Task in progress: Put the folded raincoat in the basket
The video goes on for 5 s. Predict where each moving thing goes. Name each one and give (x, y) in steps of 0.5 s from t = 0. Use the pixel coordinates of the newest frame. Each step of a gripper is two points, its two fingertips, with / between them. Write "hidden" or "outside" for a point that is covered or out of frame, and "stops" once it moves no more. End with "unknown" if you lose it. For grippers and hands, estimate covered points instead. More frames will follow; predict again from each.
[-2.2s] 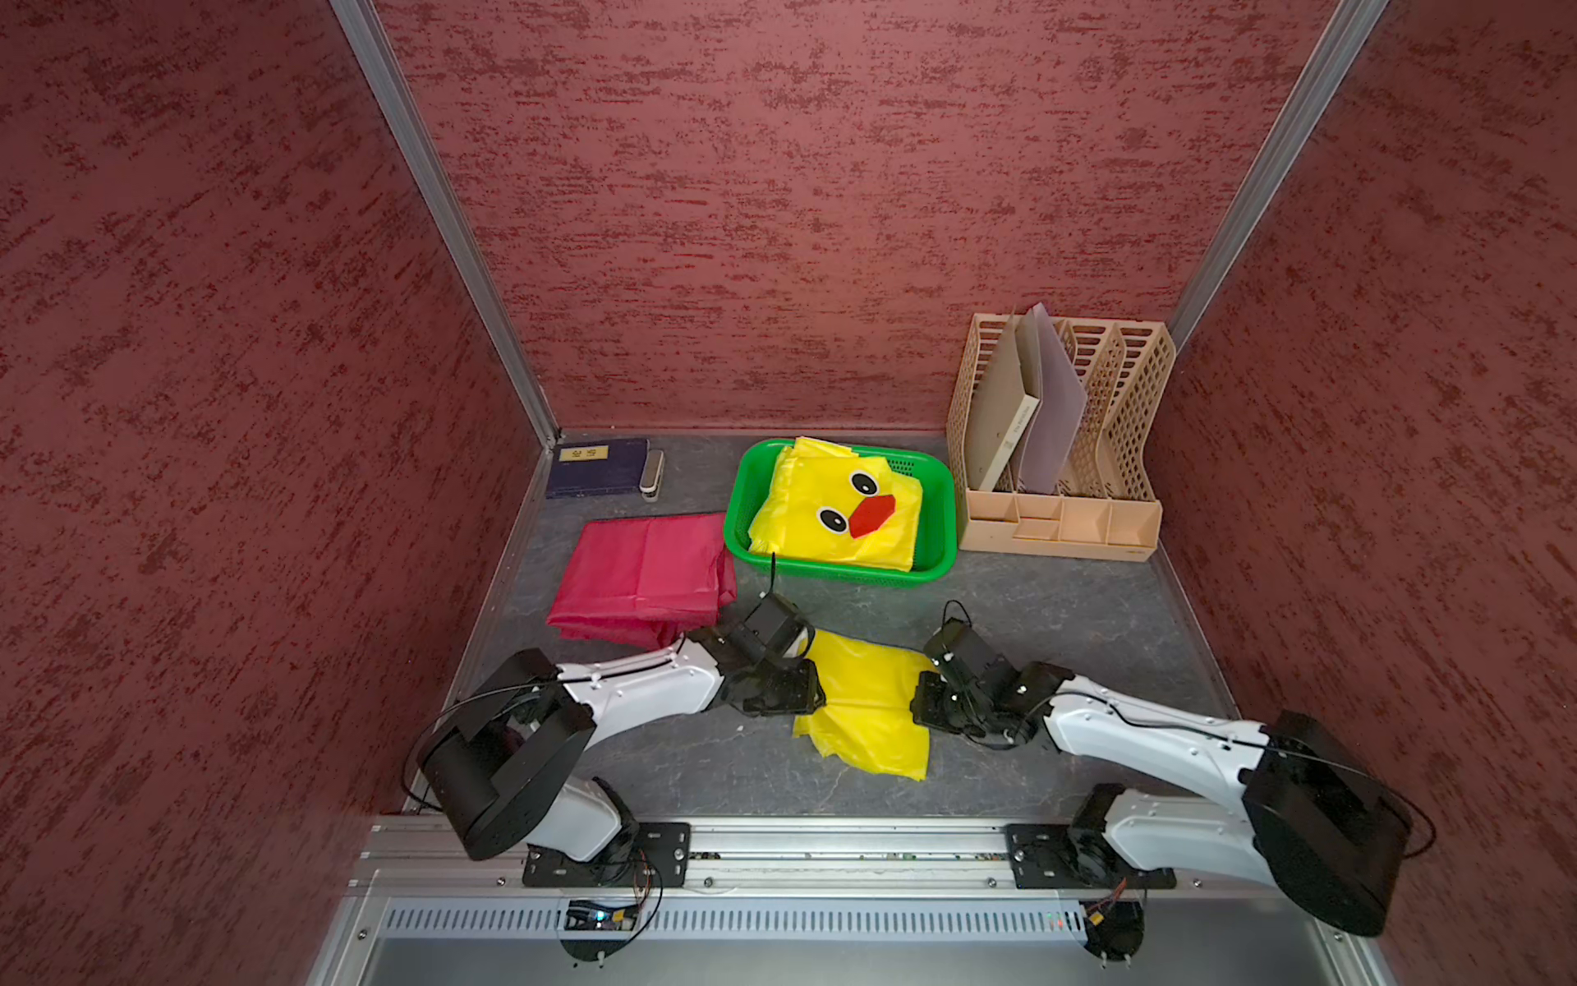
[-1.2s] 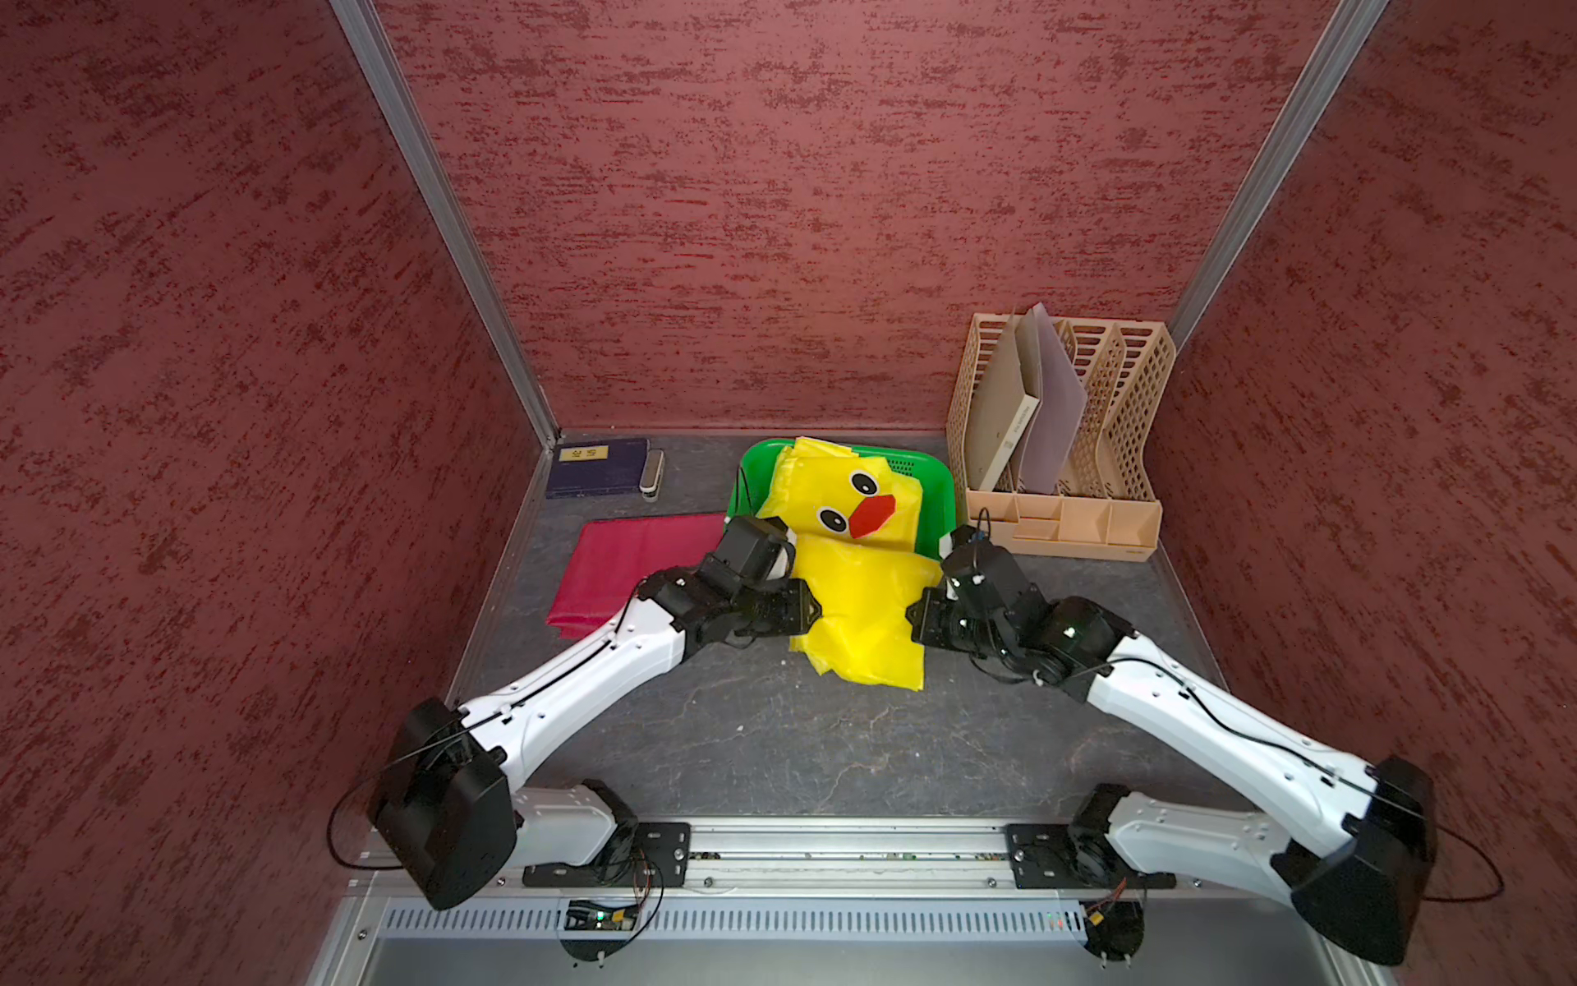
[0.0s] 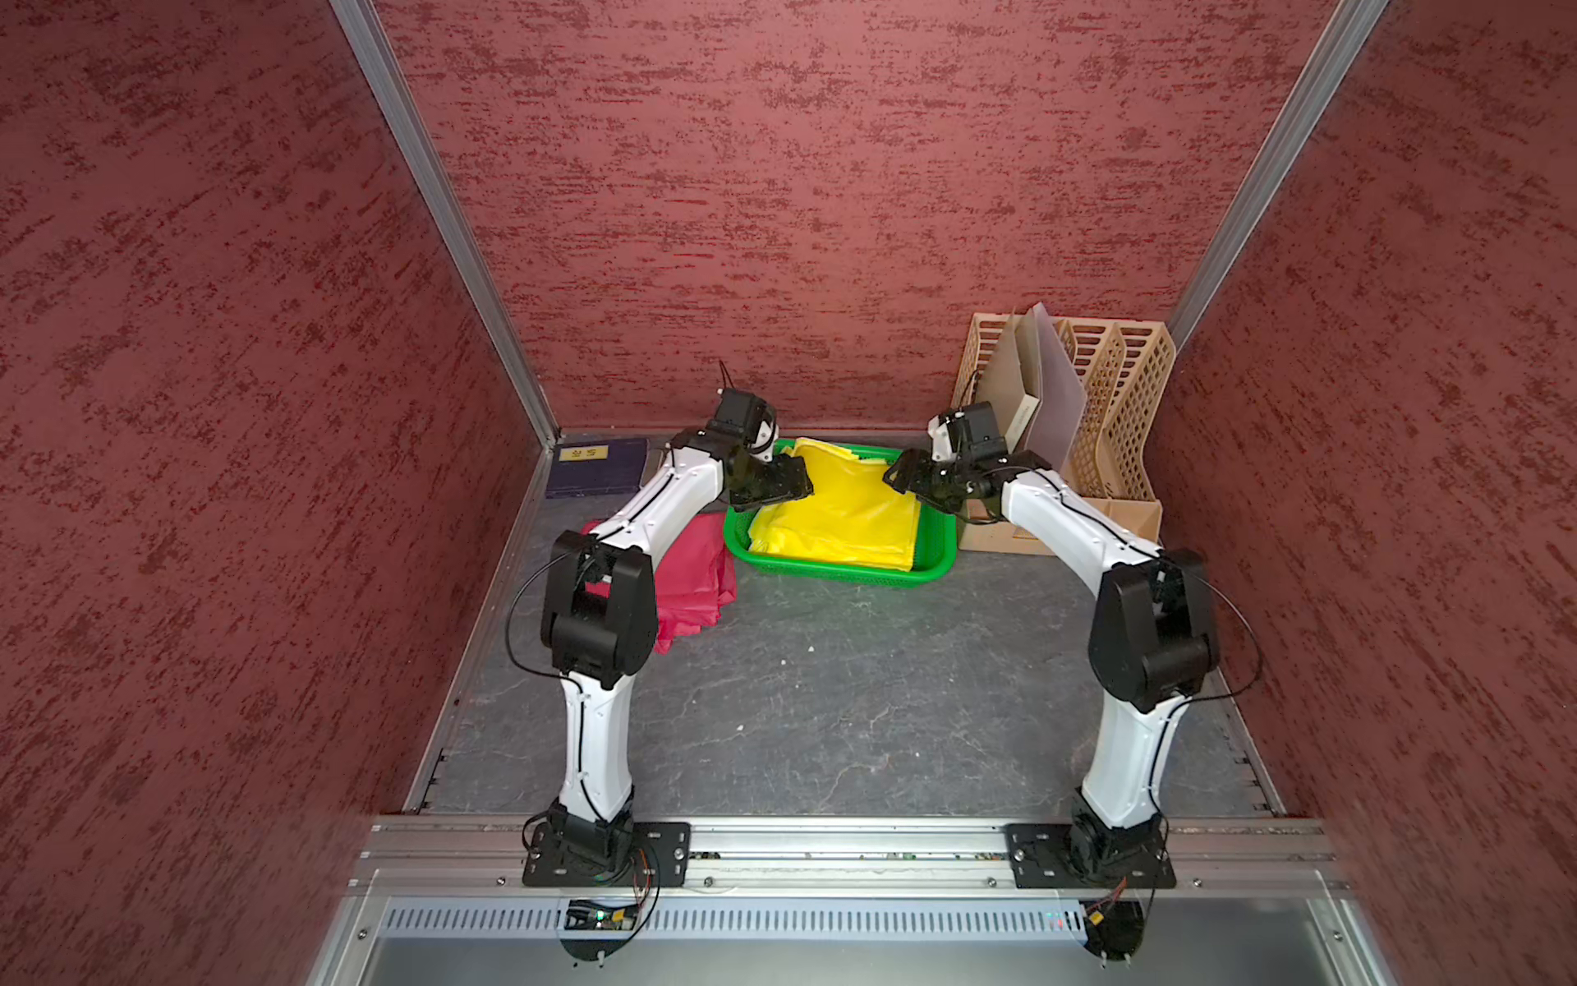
pink folded raincoat: (643, 577) (643, 577) (643, 577) (643, 577) (643, 577) (648, 577) (653, 584) (668, 612) (680, 650) (714, 671) (748, 679)
robot's left gripper: (769, 498)/(811, 489) (795, 452)/(837, 441) (812, 468)/(846, 453) (799, 477)/(840, 461) (703, 464)/(742, 445) (662, 534)/(663, 533) (668, 568)/(669, 567) (702, 614)/(702, 613) (727, 658)/(728, 657) (768, 684)/(770, 683) (804, 647)/(837, 635)
robot's right gripper: (888, 476)/(918, 490) (903, 459)/(932, 470) (891, 488)/(897, 491) (880, 486)/(898, 495) (889, 483)/(907, 491) (894, 540)/(895, 540) (897, 554)/(897, 554) (904, 566)/(905, 566) (910, 574)/(910, 574) (915, 580)/(916, 580) (921, 599)/(942, 602)

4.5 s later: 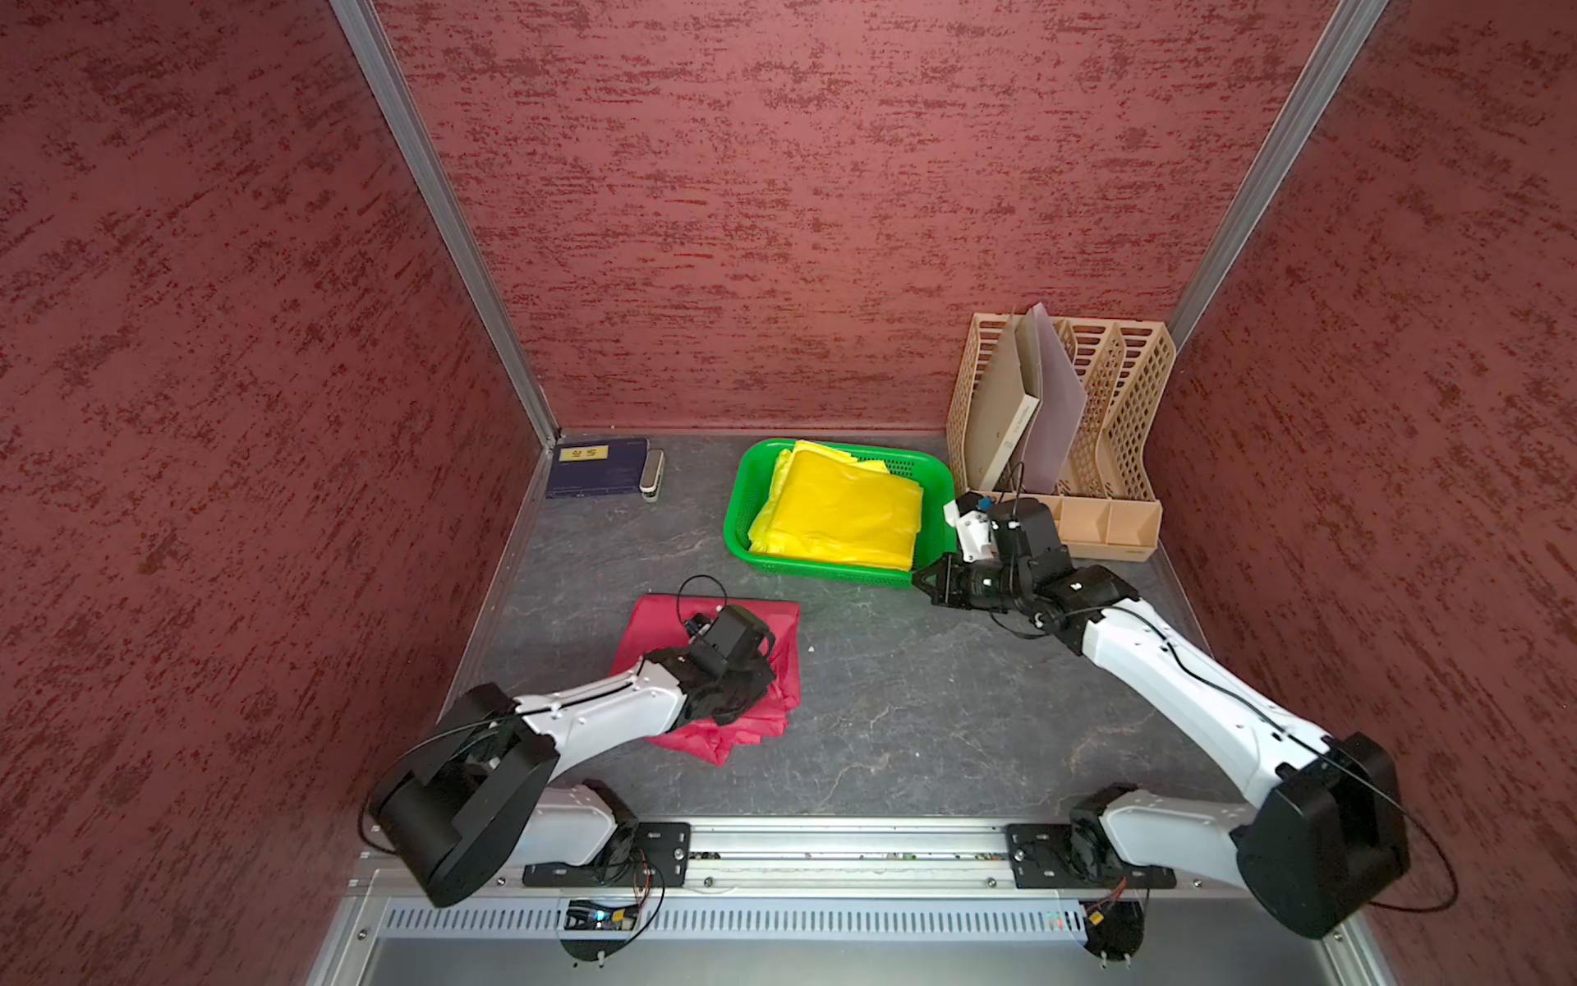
pink folded raincoat: (712, 670) (746, 679) (761, 683) (764, 683) (777, 684) (798, 688) (811, 690) (811, 690) (813, 690) (827, 690) (836, 688)
robot's left gripper: (761, 686)/(762, 684) (810, 650)/(834, 641) (681, 650)/(740, 619) (659, 683)/(717, 649) (667, 693)/(726, 663) (718, 682)/(775, 662) (722, 687)/(781, 670) (714, 692)/(774, 674) (716, 709)/(776, 692) (745, 705)/(784, 694) (780, 692)/(782, 691)
robot's right gripper: (914, 580)/(914, 580) (922, 597)/(942, 600) (862, 639)/(889, 640) (815, 654)/(839, 653) (844, 664)/(845, 664) (875, 680)/(890, 680) (880, 674)/(928, 678) (862, 684)/(912, 690) (856, 680)/(904, 686) (849, 683)/(881, 687) (868, 688)/(870, 688)

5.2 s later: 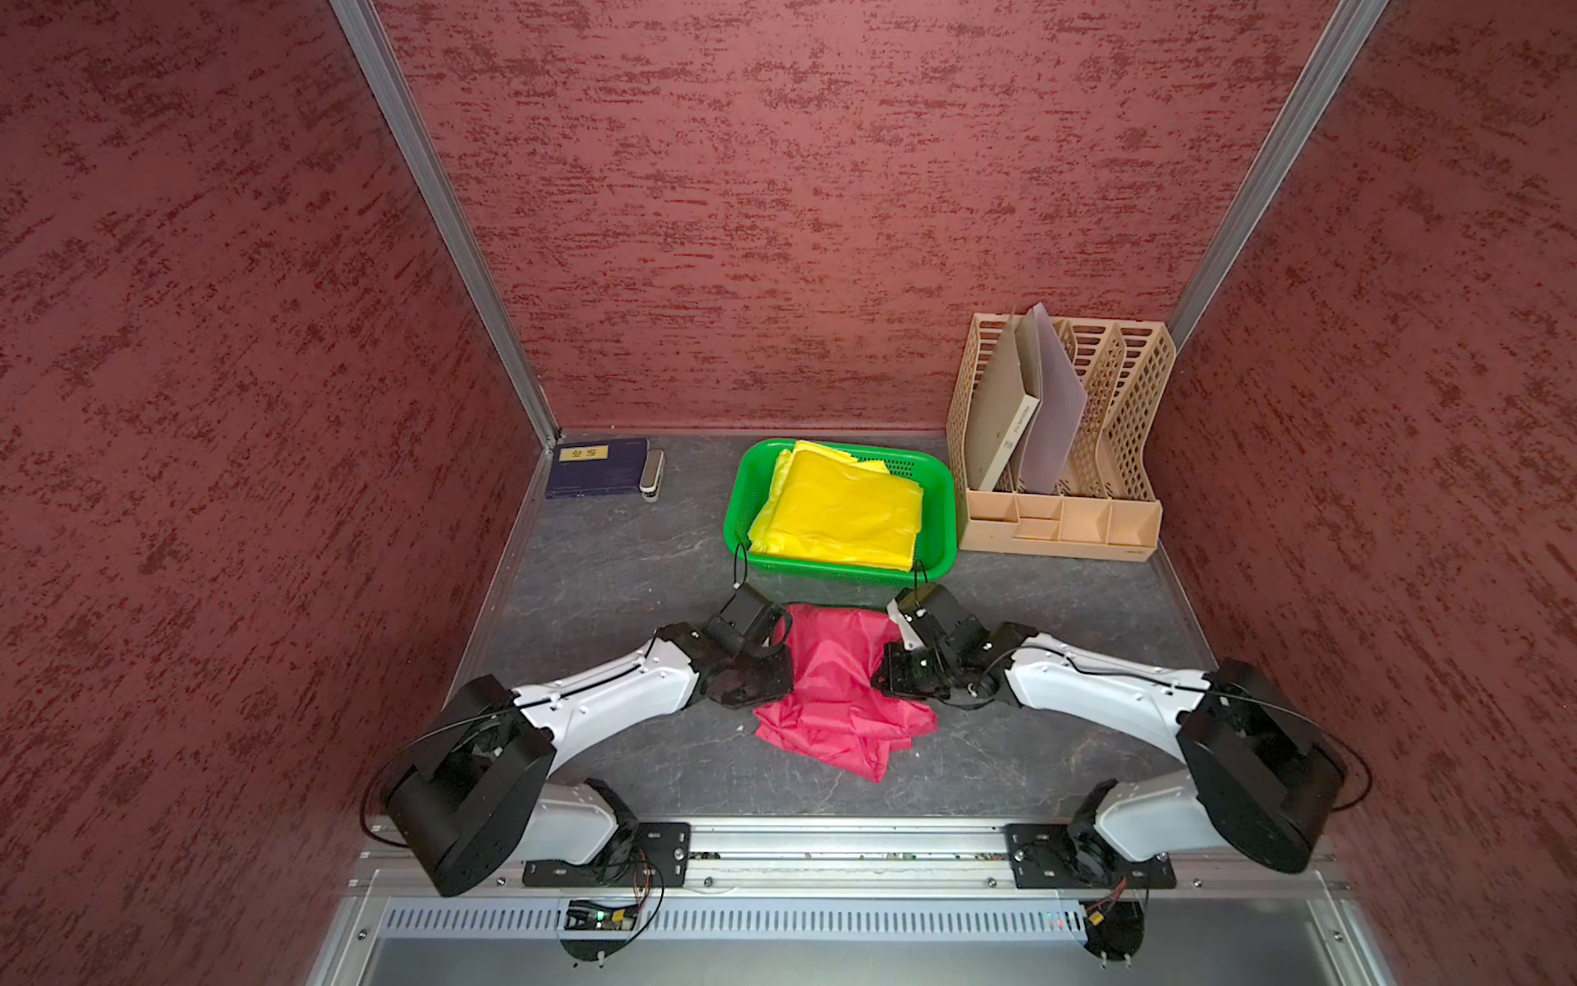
pink folded raincoat: (840, 688) (840, 646) (821, 540) (831, 505) stops
robot's left gripper: (787, 687)/(790, 687) (789, 648)/(792, 647) (774, 547)/(777, 546) (785, 504)/(788, 503) (779, 495)/(795, 489) (748, 475)/(799, 458) (781, 429)/(827, 407) (803, 489)/(844, 465) (793, 465)/(838, 443) (769, 463)/(818, 442) (755, 474)/(805, 452)
robot's right gripper: (872, 683)/(874, 684) (865, 639)/(866, 640) (847, 539)/(849, 539) (864, 504)/(867, 505) (855, 502)/(879, 509) (874, 472)/(909, 478) (878, 444)/(891, 450) (863, 523)/(870, 527) (860, 480)/(875, 486) (836, 533)/(842, 534) (842, 557)/(847, 557)

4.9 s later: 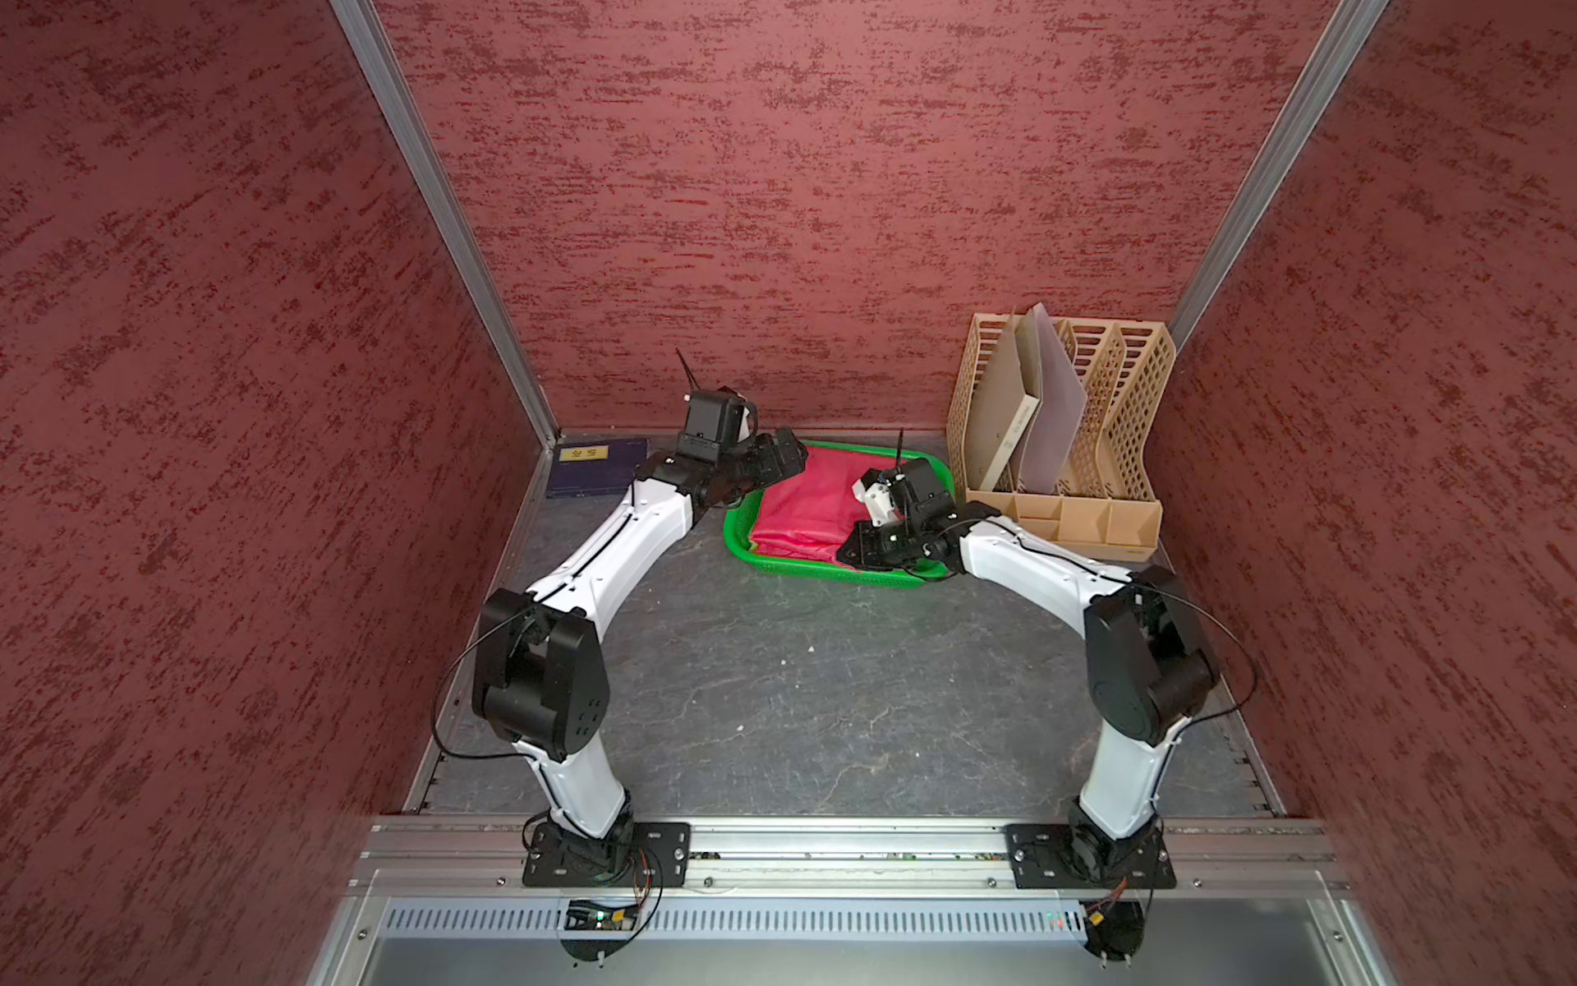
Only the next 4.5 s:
robot's left gripper: (755, 474)/(805, 452) (755, 483)/(805, 461) (769, 460)/(819, 439) (788, 487)/(831, 464) (779, 477)/(828, 460) (663, 513)/(719, 498) (624, 522)/(686, 510) (604, 532)/(668, 521) (621, 552)/(682, 549) (607, 557)/(666, 550)
robot's right gripper: (840, 555)/(845, 555) (842, 555)/(850, 555) (842, 494)/(862, 493) (854, 518)/(869, 525) (856, 489)/(896, 500) (953, 507)/(1012, 506) (981, 530)/(1042, 528) (996, 547)/(1058, 547) (1012, 551)/(1073, 557) (1010, 548)/(1070, 554)

